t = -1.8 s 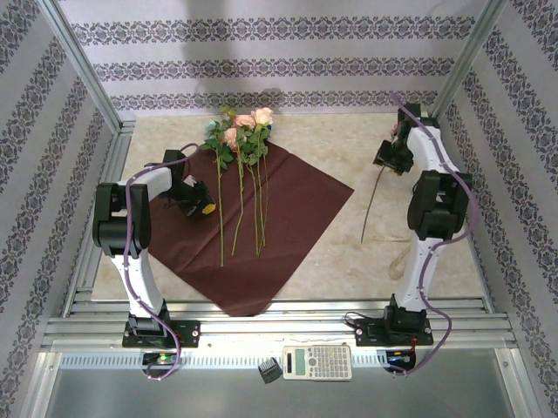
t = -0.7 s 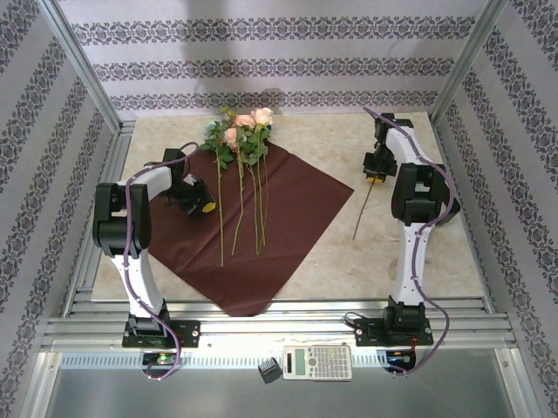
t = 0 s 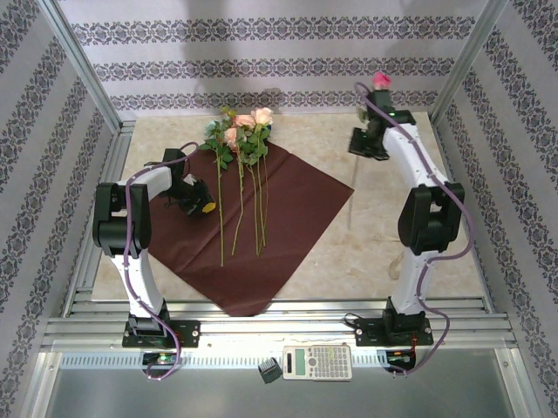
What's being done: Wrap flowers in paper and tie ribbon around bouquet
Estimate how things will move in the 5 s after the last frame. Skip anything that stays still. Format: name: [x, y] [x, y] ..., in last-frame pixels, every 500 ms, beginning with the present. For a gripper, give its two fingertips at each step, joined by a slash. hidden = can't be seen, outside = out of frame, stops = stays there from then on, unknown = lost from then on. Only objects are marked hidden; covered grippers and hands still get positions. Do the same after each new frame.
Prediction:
maroon and red wrapping paper: [242, 215] [242, 215] [247, 215] [255, 215] [262, 214] [273, 212] stops
hot pink rose: [364, 132] [255, 138] [241, 144] [250, 149] [260, 155] [271, 153] [271, 153] [272, 153] stops
light blue rose: [218, 172] [218, 172] [226, 172] [235, 172] [245, 172] [255, 168] stops
small peach rose: [237, 177] [237, 177] [245, 177] [255, 176] [265, 176] [276, 172] stops
peach rose: [250, 165] [250, 165] [258, 166] [269, 167] [279, 167] [289, 165] stops
cream rose: [260, 157] [260, 157] [268, 157] [278, 158] [289, 159] [300, 157] stops
dark blue flower: [265, 174] [265, 174] [273, 174] [282, 175] [292, 175] [303, 172] stops
robot's left gripper: [213, 207]/[213, 207] [213, 207]/[213, 207] [213, 208]/[213, 208] [214, 203]/[214, 203] [237, 202]/[237, 202] [242, 193]/[243, 192] [213, 212]/[213, 212] [212, 213]/[212, 213] [213, 212]/[213, 212] stops
robot's right gripper: [359, 152]/[359, 153] [235, 154]/[235, 154] [260, 176]/[272, 178] [293, 190]/[299, 192] [320, 193]/[326, 196] [327, 177]/[341, 180] [239, 244]/[252, 233] [221, 285]/[233, 265] [230, 283]/[240, 263] [232, 283]/[238, 270] [234, 271]/[234, 270]

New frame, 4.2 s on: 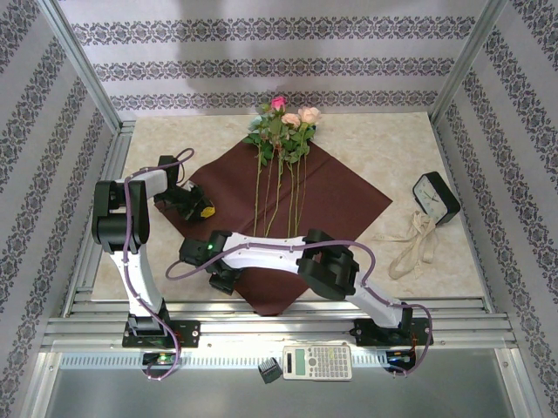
maroon and red wrapping paper: [273, 212] [273, 212] [273, 211] [273, 209] [273, 209] [273, 207] [273, 204] [273, 203] stops
robot's left gripper: [213, 212]/[213, 212] [213, 212]/[213, 212] [202, 210]/[206, 205] [200, 255]/[206, 244] [210, 272]/[217, 256] [219, 263]/[224, 249] [225, 257]/[225, 257] [228, 254]/[228, 254] [228, 254]/[228, 254] [228, 254]/[228, 254] [215, 250]/[220, 232]
robot's right gripper: [230, 285]/[239, 265] [235, 278]/[237, 273] [232, 270]/[233, 269] [232, 262]/[233, 261] [232, 263]/[233, 262] [230, 262]/[231, 261] [233, 265]/[241, 259] [253, 242]/[266, 233] [276, 231]/[291, 224] [278, 248]/[283, 245] [273, 229]/[273, 229]

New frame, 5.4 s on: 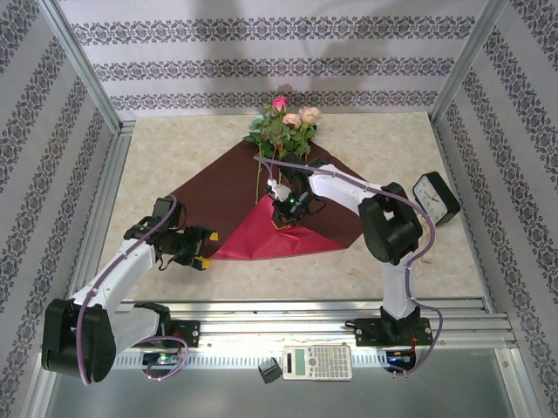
robot's left gripper: [210, 259]/[216, 240] [223, 262]/[231, 244] [224, 260]/[235, 243] [219, 255]/[231, 240] [227, 249]/[237, 239] [221, 240]/[233, 231] [205, 255]/[220, 242] [216, 270]/[224, 256] [220, 264]/[224, 253] [221, 263]/[221, 263] [220, 263]/[220, 263]
robot's right gripper: [278, 227]/[278, 227] [284, 220]/[284, 220] [293, 224]/[294, 224] [285, 252]/[285, 252] [283, 243]/[284, 243] [287, 237]/[287, 237] [284, 235]/[284, 235] [284, 234]/[285, 234] [284, 235]/[284, 235] [284, 236]/[285, 236] [304, 213]/[316, 217]

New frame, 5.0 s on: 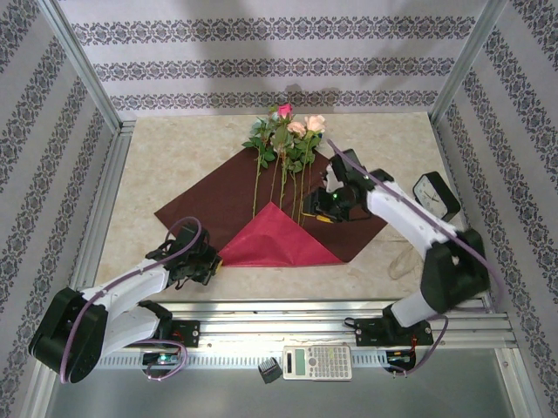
robot's right gripper: [304, 213]/[317, 217] [266, 261]/[277, 273] [237, 258]/[242, 270] [239, 255]/[242, 263] [242, 252]/[244, 259] [252, 255]/[253, 258] [265, 257]/[265, 258] [280, 256]/[281, 256] [294, 255]/[294, 255] [308, 253]/[308, 254] [327, 254]/[328, 259]

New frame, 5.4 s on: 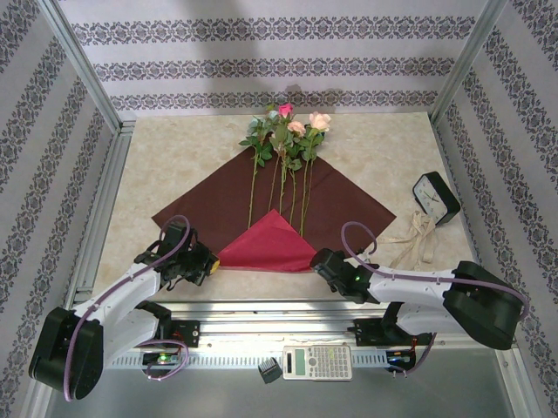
maroon and red wrapping paper: [275, 206] [274, 206] [274, 206] [275, 207] [279, 207] [288, 207] [298, 209] [303, 210] stops
robot's left gripper: [217, 263]/[217, 263] [217, 264]/[217, 264] [216, 264]/[217, 264] [215, 262]/[215, 262] [224, 259]/[224, 259] [237, 261]/[237, 261] [256, 262]/[256, 262] [268, 263]/[268, 263] stops
robot's right gripper: [329, 261]/[329, 261] [332, 241]/[340, 256] [269, 240]/[271, 241] [241, 259]/[242, 260] [238, 260]/[240, 260] [246, 254]/[255, 259] [281, 259]/[282, 259] [290, 242]/[294, 247] [285, 232]/[294, 244] [282, 232]/[286, 238] [277, 225]/[286, 236]

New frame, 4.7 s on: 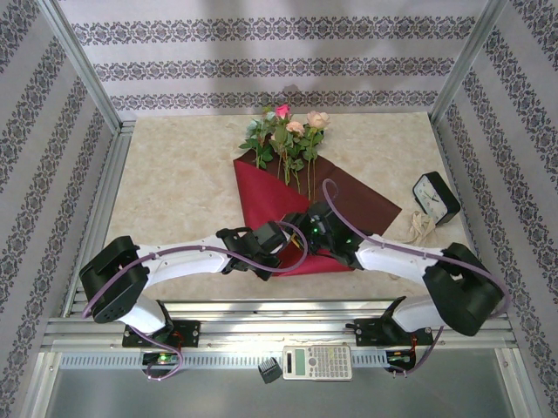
robot's left gripper: [270, 263]/[270, 263] [265, 267]/[265, 267] [261, 252]/[275, 262] [252, 252]/[263, 256] [261, 263]/[268, 265] [266, 265]/[269, 265] [269, 266]/[270, 266] [270, 266]/[271, 266] [270, 268]/[272, 268] [272, 278]/[272, 277] [266, 251]/[270, 249]
robot's right gripper: [281, 225]/[290, 236] [276, 227]/[283, 236] [294, 242]/[294, 242] [302, 249]/[302, 250] [307, 246]/[307, 246] [308, 244]/[308, 244] [307, 243]/[307, 243] [294, 268]/[294, 269] stops

